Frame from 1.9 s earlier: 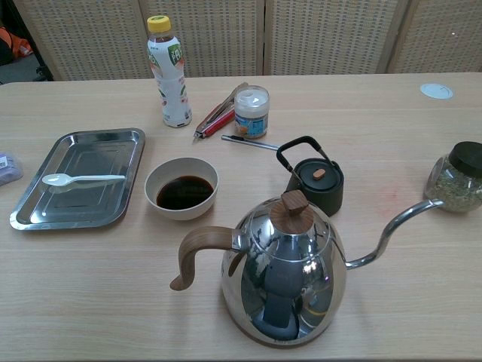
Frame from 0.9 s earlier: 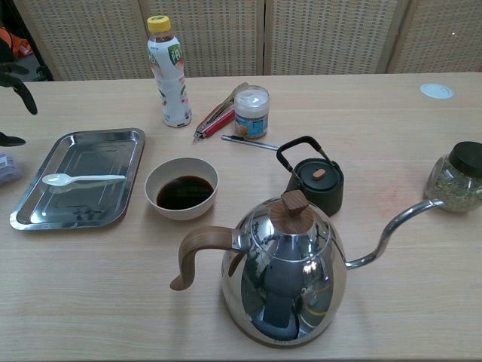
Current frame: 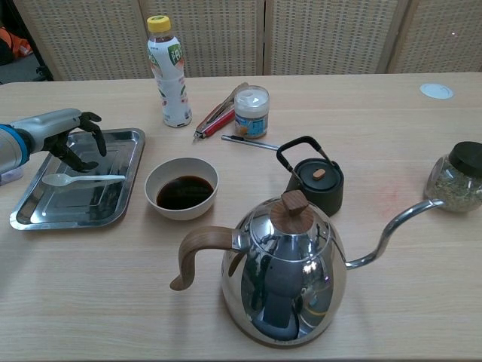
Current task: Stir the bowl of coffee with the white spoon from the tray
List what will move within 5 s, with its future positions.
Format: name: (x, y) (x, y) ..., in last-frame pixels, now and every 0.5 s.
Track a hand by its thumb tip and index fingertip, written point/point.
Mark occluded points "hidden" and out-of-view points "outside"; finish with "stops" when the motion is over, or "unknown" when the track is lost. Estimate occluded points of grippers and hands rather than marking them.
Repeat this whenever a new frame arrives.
white plastic spoon: (81, 179) (81, 179) (81, 179) (81, 178) (81, 176) (81, 163) (98, 142) (145, 136) (188, 145) (202, 158) (209, 165)
robot hand: (96, 164)/(104, 155) (104, 173)/(109, 166) (111, 178)/(115, 170) (106, 183)/(116, 173) (106, 183)/(116, 172) (108, 168)/(113, 158) (116, 137)/(119, 127) (152, 118)/(153, 108) (192, 125)/(192, 114) (206, 139)/(206, 128) (217, 150)/(217, 139)

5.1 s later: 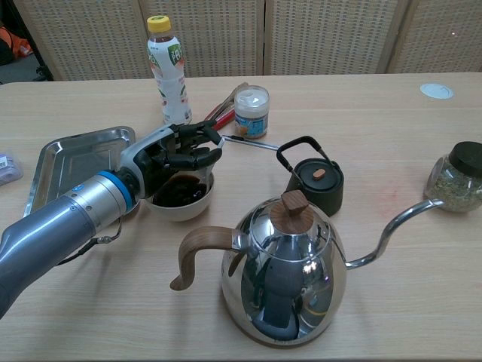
white plastic spoon: (210, 166) (205, 167) (192, 167) (189, 160) (201, 170) (194, 172) (197, 168) (195, 172) (191, 165) (199, 167) (190, 172)
robot hand: (220, 152)/(219, 141) (213, 148)/(213, 137) (195, 147)/(194, 135) (191, 140)/(190, 128) (206, 151)/(205, 140) (197, 152)/(195, 141) (201, 148)/(200, 137) (197, 153)/(196, 142) (194, 146)/(193, 135) (202, 148)/(201, 136) (187, 152)/(188, 131)

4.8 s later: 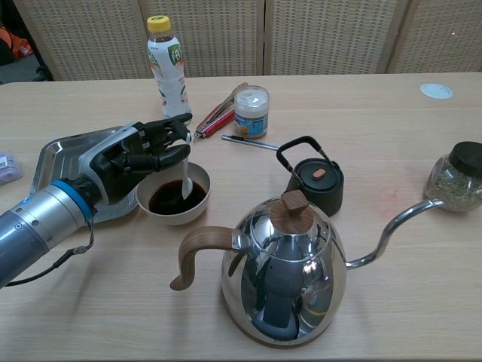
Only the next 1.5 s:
white plastic spoon: (187, 167) (195, 180) (202, 189) (202, 189)
robot hand: (188, 149)/(186, 137) (186, 158)/(190, 123) (165, 159)/(175, 102) (88, 132)/(104, 66)

